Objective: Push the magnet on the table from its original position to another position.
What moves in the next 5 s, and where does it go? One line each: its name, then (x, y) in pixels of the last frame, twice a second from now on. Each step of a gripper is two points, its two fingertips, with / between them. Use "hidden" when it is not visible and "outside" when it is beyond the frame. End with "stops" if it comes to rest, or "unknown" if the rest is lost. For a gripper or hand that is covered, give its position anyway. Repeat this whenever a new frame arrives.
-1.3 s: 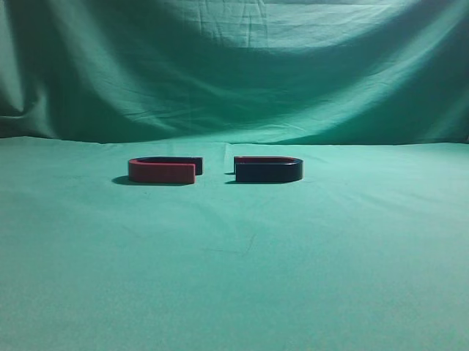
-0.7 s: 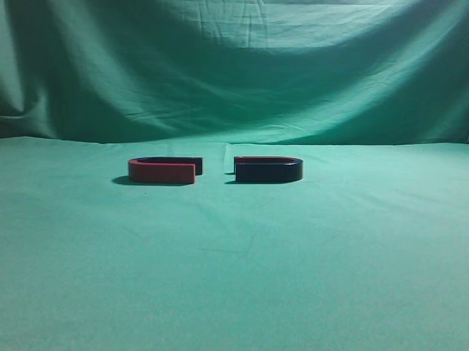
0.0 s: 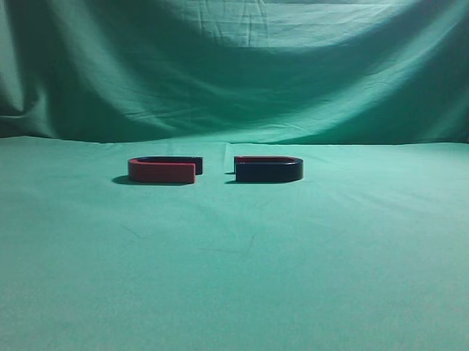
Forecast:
red and blue horseshoe magnet: (268, 169) (268, 169) (268, 169) (268, 169) (268, 169) (268, 169) (265, 169) (229, 170) stops
robot's right gripper: outside outside outside (376, 23)/(376, 23) (328, 128)/(328, 128) (313, 160)/(313, 160) (308, 169)/(308, 169) (273, 169)/(273, 169) (283, 88)/(283, 88) outside outside

